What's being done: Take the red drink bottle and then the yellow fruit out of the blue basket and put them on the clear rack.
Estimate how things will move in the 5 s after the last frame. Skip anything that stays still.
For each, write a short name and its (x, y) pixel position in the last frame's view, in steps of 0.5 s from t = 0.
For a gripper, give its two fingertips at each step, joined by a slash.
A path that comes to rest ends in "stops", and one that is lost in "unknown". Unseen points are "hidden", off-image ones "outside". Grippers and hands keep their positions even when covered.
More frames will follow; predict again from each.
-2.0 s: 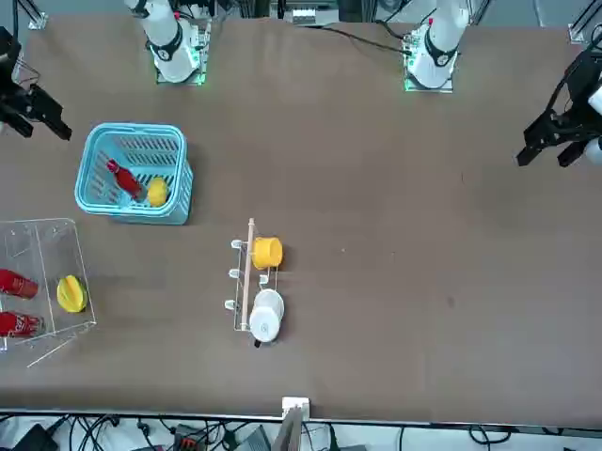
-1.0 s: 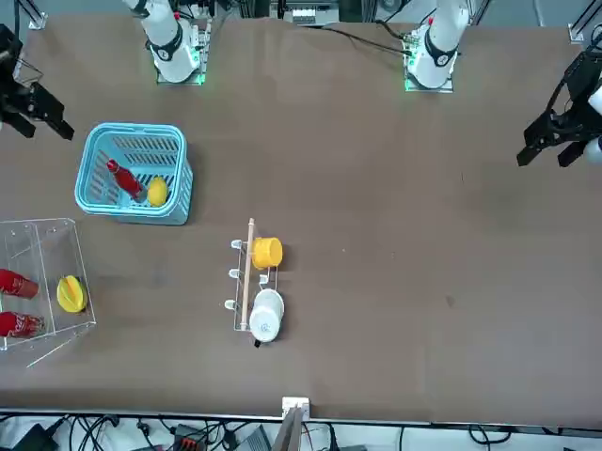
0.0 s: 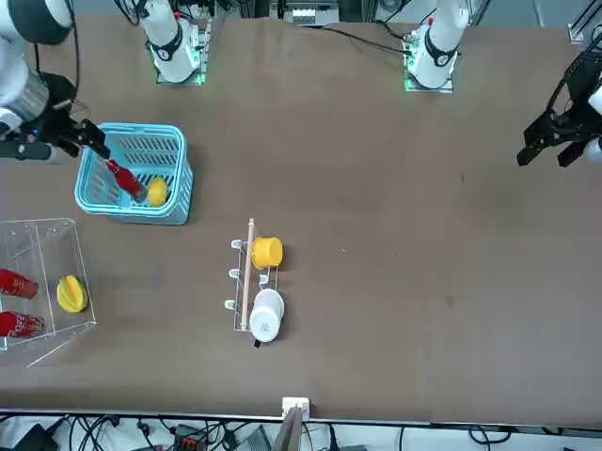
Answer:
red drink bottle: (127, 181) (127, 181) (127, 181) (127, 181) (127, 181) (127, 182) (127, 182) (121, 182) (87, 175) (48, 177) (20, 198)
left gripper: (106, 155)/(74, 153) (114, 165)/(84, 161) (120, 171)/(93, 167) (124, 172)/(99, 171) (127, 174)/(105, 172) (126, 173)/(110, 173) (123, 172)/(113, 172) (117, 170)/(107, 170) (81, 160)/(70, 161) (39, 157)/(25, 160) (22, 166)/(8, 170)

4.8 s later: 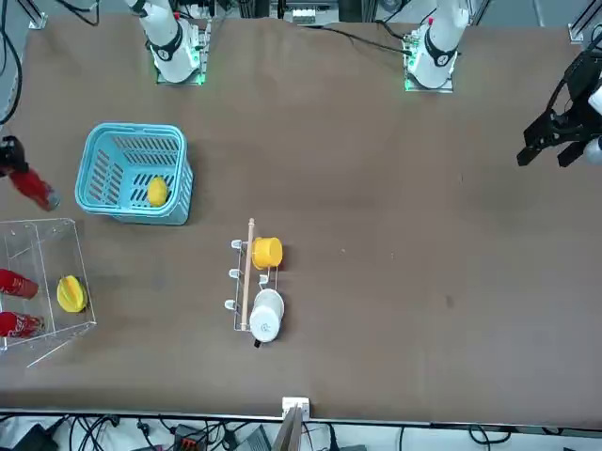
red drink bottle: (31, 185) (9, 211) (2, 229) (4, 234) (6, 236) (8, 238) (9, 244) stops
left gripper: (22, 166)/(8, 170) outside outside outside outside outside outside outside outside (77, 194)/(42, 199) (106, 191)/(75, 195)

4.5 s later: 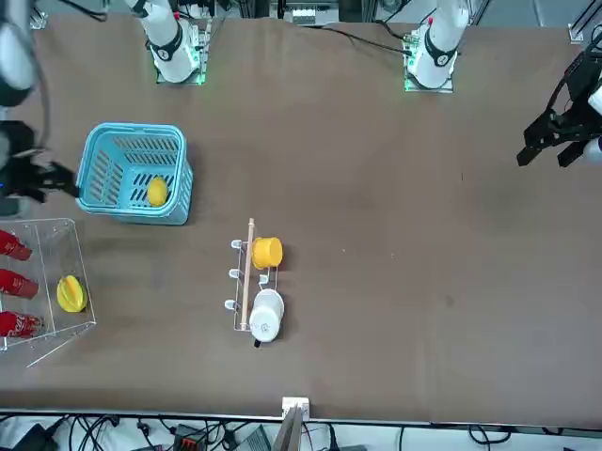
yellow lemon: (157, 192) (157, 192) (157, 192) (157, 192) (157, 192) (157, 192) (157, 193) (156, 194) (156, 195) (140, 194) (109, 192)
left gripper: (77, 194)/(42, 199) (106, 191)/(75, 195) (135, 188)/(108, 190) (164, 185)/(141, 185) (165, 187)/(143, 187) (167, 190)/(145, 189) (168, 192)/(147, 191) (168, 193)/(146, 192) (167, 195)/(146, 192) (152, 194)/(130, 191) (124, 192)/(99, 188)

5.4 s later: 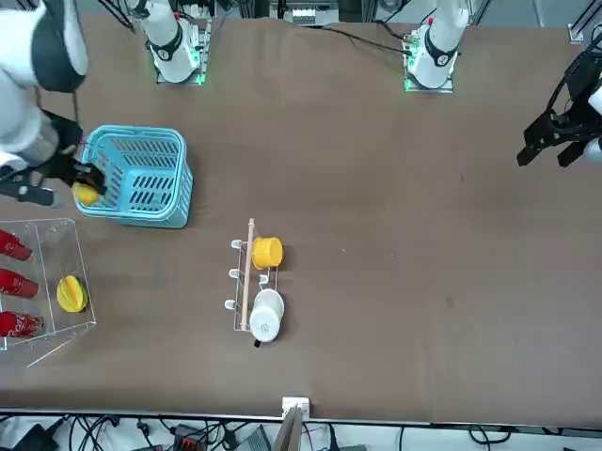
yellow lemon: (87, 191) (58, 201) (29, 212) (0, 223) (10, 231) (32, 236) (47, 239) (53, 241) (57, 241) (60, 242) (62, 243)
left gripper: (103, 191)/(75, 185) (71, 199)/(50, 198) (40, 208)/(25, 210) (9, 216)/(0, 223) (27, 223)/(4, 232) (49, 227)/(22, 237) (63, 231)/(39, 241) (68, 233)/(45, 245) (71, 234)/(48, 246) (74, 234)/(52, 247) (76, 234)/(54, 248)

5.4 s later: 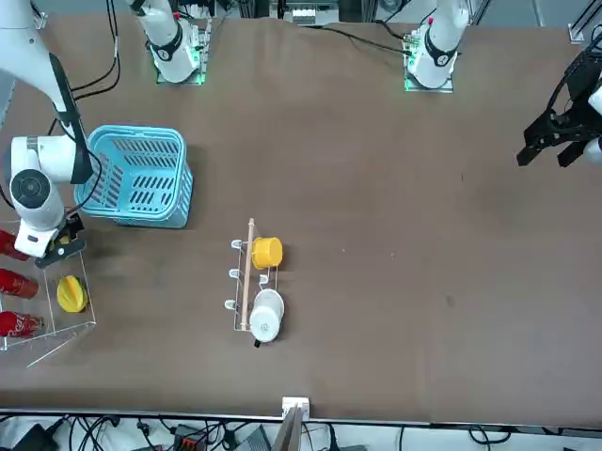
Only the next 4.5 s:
left gripper: (77, 235)/(55, 249) (79, 231)/(52, 251) (78, 228)/(47, 252) (73, 228)/(39, 249) (70, 228)/(31, 239) (66, 221)/(29, 221) (63, 197)/(26, 195) (60, 163)/(20, 161) (63, 145)/(23, 143) (65, 136)/(25, 135)

